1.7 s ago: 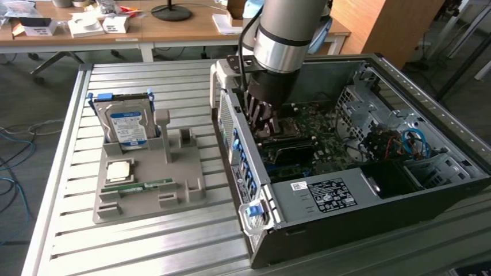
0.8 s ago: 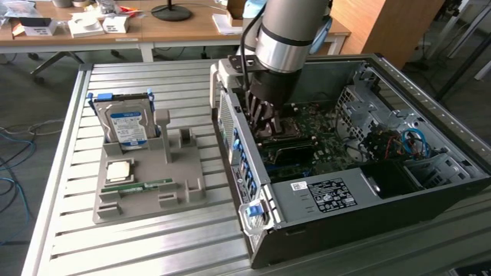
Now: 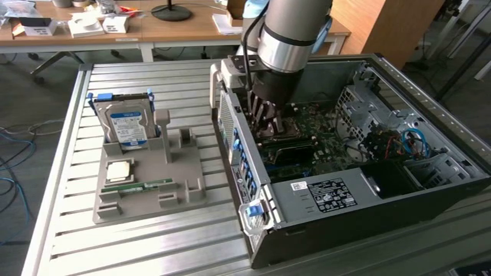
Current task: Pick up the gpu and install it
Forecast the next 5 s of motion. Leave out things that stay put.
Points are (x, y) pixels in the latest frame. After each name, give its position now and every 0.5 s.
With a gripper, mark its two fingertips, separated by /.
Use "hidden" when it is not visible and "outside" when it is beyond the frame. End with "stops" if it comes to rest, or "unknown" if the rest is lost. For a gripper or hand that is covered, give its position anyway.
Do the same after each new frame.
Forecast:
gripper: (257, 141)/(257, 141) (258, 141)/(258, 141) (262, 139)/(262, 139) (266, 138)/(266, 138) (269, 137)/(269, 138) (273, 137)/(273, 137) (277, 136)/(277, 136) (281, 136)/(281, 136) stops

